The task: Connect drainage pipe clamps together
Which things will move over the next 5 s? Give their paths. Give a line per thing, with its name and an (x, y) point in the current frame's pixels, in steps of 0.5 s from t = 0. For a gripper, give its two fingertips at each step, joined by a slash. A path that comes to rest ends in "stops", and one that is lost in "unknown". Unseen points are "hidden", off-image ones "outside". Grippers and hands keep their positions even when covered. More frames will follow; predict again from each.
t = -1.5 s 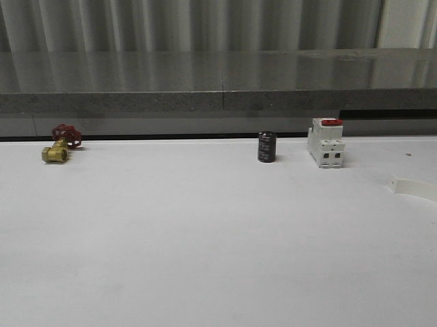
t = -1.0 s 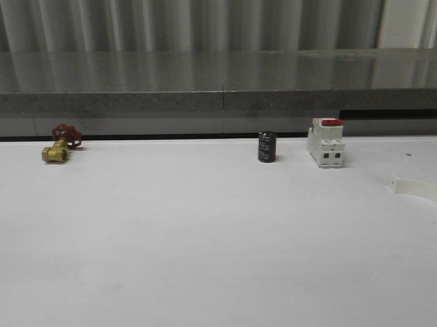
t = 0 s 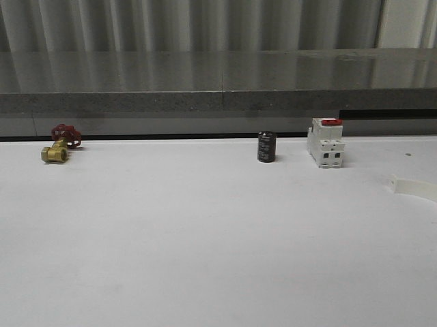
white half-ring pipe clamp: hidden hidden hidden hidden hidden (47, 160) (104, 182) (149, 199) stops
robot's left gripper: outside outside outside outside outside (39, 168)/(51, 166) (118, 196)/(129, 194) (116, 191)/(138, 187) (60, 121)/(61, 121) outside outside

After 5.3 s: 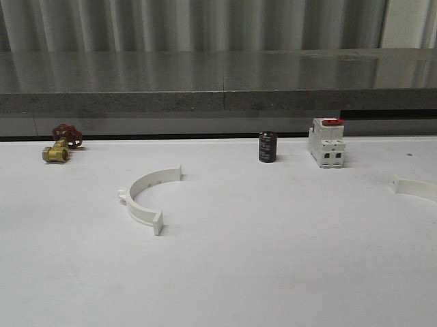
white half-ring pipe clamp: (434, 206) (434, 206) (434, 205) (434, 201) (434, 196) (418, 186) (341, 151) (260, 172) (212, 196) (206, 197) (200, 198)
robot's right gripper: outside outside outside outside outside outside (363, 151)/(382, 155) (273, 166)/(289, 169) (230, 193)/(245, 194) (214, 195)/(228, 197) (207, 197)/(233, 200)

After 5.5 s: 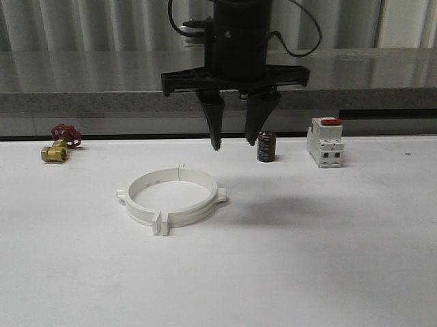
robot's right gripper: (218, 144)/(247, 141) (336, 131)/(336, 131) outside outside outside outside outside outside outside stops

